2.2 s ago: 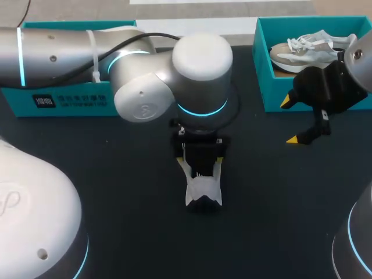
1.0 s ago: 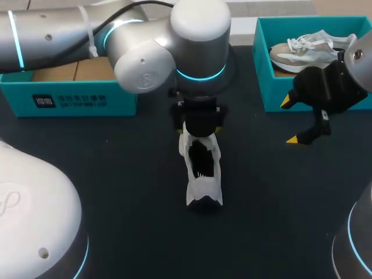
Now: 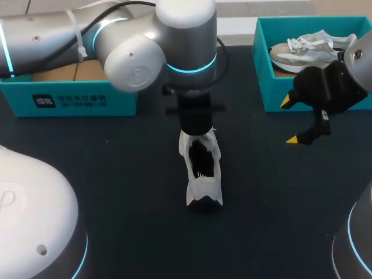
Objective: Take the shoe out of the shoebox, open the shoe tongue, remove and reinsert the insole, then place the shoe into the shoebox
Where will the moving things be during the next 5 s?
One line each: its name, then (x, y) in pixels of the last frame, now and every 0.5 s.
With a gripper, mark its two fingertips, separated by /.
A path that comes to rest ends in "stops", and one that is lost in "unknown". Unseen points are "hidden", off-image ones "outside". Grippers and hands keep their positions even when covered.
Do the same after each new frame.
robot's left gripper: (203, 134)/(191, 135) (199, 145)/(190, 146) (195, 156)/(190, 156) (198, 151)/(194, 151) (197, 161)/(191, 161) (191, 152)/(184, 155) (196, 147)/(166, 161) (201, 158)/(180, 183) (196, 161)/(191, 191) (202, 171)/(203, 201) (203, 179)/(204, 208)

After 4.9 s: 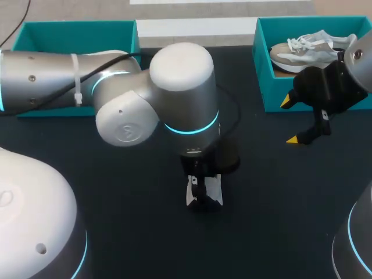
white sneaker with black logo: (201, 162) (201, 162) (201, 161) (198, 154) (198, 132) (185, 101) (166, 83) (147, 64) (110, 54) (69, 42) (48, 37)
robot's left gripper: (204, 177)/(205, 207) (205, 184)/(206, 213) (204, 196)/(205, 210) (199, 200)/(199, 205) (198, 174)/(197, 180) (186, 142)/(185, 147) (175, 130)/(174, 135) (138, 99)/(136, 104) (85, 85)/(81, 89) (45, 70)/(40, 73) (21, 66)/(16, 70)

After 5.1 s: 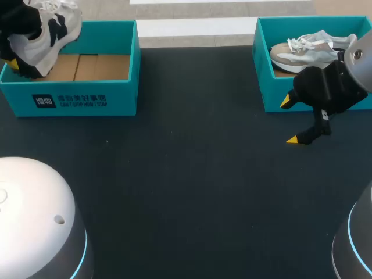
white sneaker with black logo: (45, 36) (40, 31) (30, 27) (18, 24) (12, 21) (28, 24) (41, 31) (47, 41) (53, 42) (60, 44) (65, 53)
robot's left gripper: (21, 66)/(16, 70) (19, 62)/(15, 66) (3, 59)/outside outside outside outside outside outside outside (12, 47)/(5, 46) (18, 53)/(12, 53)

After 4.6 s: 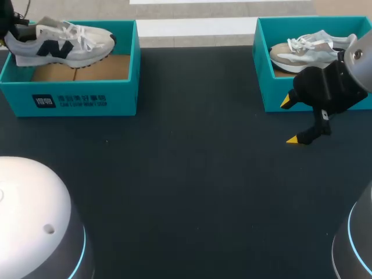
white sneaker with black logo: (61, 45) (66, 55) (68, 63) (71, 72) (72, 78) (72, 83) stops
robot's left gripper: (13, 47)/(6, 46) (20, 56)/(14, 55) (21, 68)/(15, 67) (25, 79)/(20, 78) (30, 89)/(24, 88) (32, 94)/(25, 92) (36, 90)/(22, 87) (34, 84)/(21, 81) (32, 77)/(15, 75) (20, 61)/(3, 60) (12, 57)/outside
robot's right gripper: (289, 143)/(284, 112) (289, 143)/(284, 112) (289, 143)/(284, 112) (289, 143)/(284, 112) (289, 143)/(284, 112) (289, 143)/(284, 112) (289, 143)/(284, 112) (289, 143)/(284, 112) (289, 143)/(284, 112) (289, 143)/(284, 112) (295, 132)/(297, 104)

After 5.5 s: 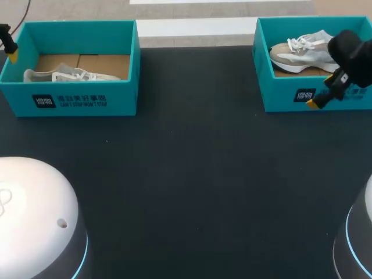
robot's right gripper: (309, 108)/(324, 89) (305, 105)/(326, 90) (328, 69)/(357, 65) (325, 53)/(355, 54) (333, 45)/(365, 45) (339, 35)/(370, 34) (342, 32)/(371, 31) (341, 39)/(360, 39) (344, 42)/(361, 42) (342, 45)/(361, 45) (343, 47)/(362, 46)

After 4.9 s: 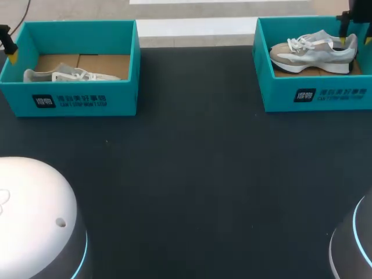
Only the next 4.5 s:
beige and white sneaker: (314, 53) (314, 53) (314, 53) (320, 44) (325, 34) (327, 24) (324, 14) (315, 15) (294, 26) (282, 46)
robot's right gripper: (344, 46)/(363, 46) (343, 51)/(362, 50) (341, 55)/(359, 54) (349, 59)/(353, 58) (365, 44)/(369, 43) (370, 22)/outside (371, 5)/outside (364, 9)/(369, 8) (346, 20)/(351, 19) (336, 41)/(342, 40)

